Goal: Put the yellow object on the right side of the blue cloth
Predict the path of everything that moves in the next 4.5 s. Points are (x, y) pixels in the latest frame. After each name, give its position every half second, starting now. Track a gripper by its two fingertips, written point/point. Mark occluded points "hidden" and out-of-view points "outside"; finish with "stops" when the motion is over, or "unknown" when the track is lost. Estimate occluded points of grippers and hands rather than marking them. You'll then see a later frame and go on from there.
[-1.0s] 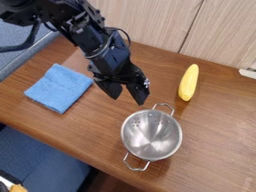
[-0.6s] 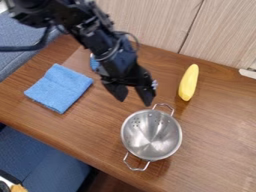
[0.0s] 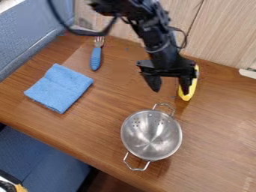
yellow toy banana: (189, 82) (189, 82) (191, 84) (191, 85) (174, 78) (143, 57) (96, 66) (77, 98) (78, 118) (82, 119)
black robot gripper: (157, 92)/(186, 95) (172, 93)/(200, 95) (178, 96)/(202, 97) (180, 97)/(200, 98) (162, 90)/(181, 91) (126, 67)/(147, 71) (78, 73)/(98, 80) (59, 103)/(79, 110) (62, 122)/(80, 129) (65, 123)/(84, 131)

